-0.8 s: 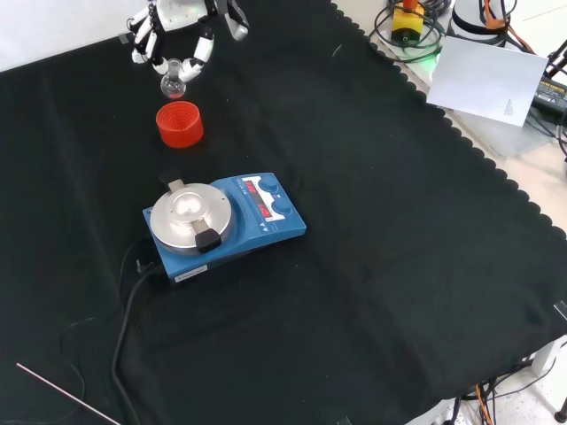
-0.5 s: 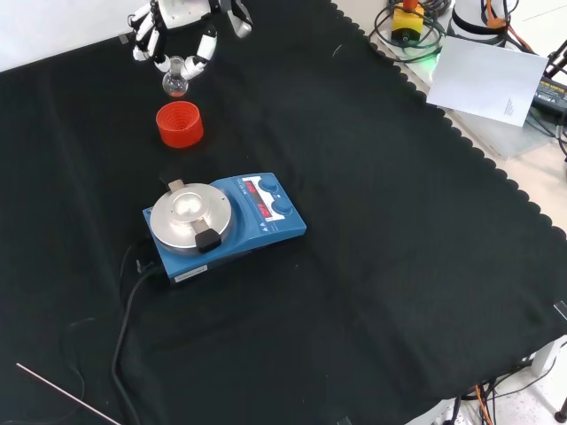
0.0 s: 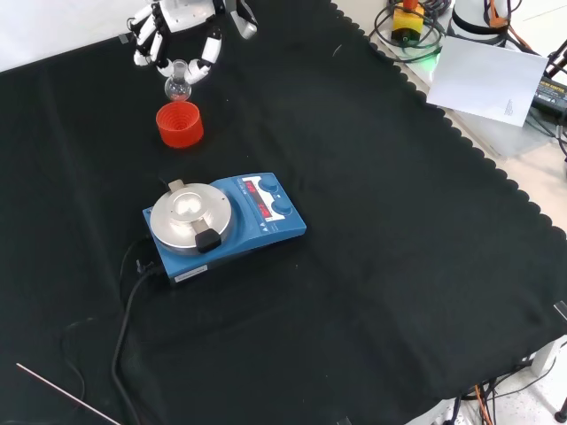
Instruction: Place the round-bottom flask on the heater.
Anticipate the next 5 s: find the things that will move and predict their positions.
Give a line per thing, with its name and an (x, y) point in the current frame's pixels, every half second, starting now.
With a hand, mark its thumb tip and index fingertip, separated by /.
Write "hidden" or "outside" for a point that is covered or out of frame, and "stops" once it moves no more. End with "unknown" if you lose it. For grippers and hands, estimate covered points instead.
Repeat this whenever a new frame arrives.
glass round-bottom flask: (178, 83) (182, 97) (185, 113) (190, 131) (194, 145) (193, 157) (193, 166) (195, 175) (195, 182) (193, 189) (191, 195)
white five-fingered robot hand: (189, 80)/(170, 73) (192, 93)/(173, 88) (196, 107)/(177, 103) (202, 125)/(183, 122) (207, 138)/(187, 136) (205, 149)/(186, 149) (205, 158)/(186, 159) (206, 167)/(187, 169) (206, 174)/(187, 177) (204, 180)/(184, 183) (202, 186)/(182, 189)

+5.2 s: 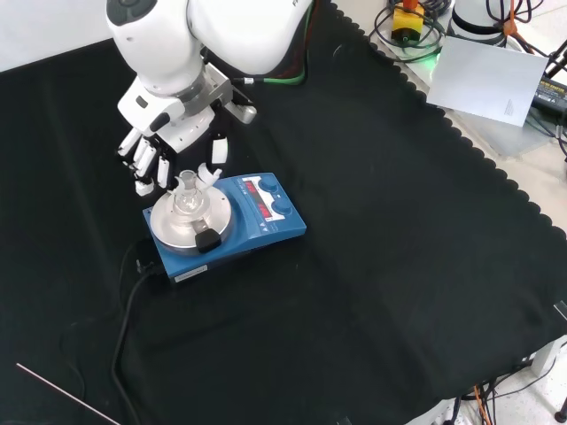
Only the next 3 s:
white five-fingered robot hand: (199, 186)/(180, 189) (197, 183)/(179, 188) (197, 187)/(178, 191) (199, 184)/(177, 190) (208, 172)/(173, 178) (217, 159)/(170, 166) (224, 149)/(167, 157)

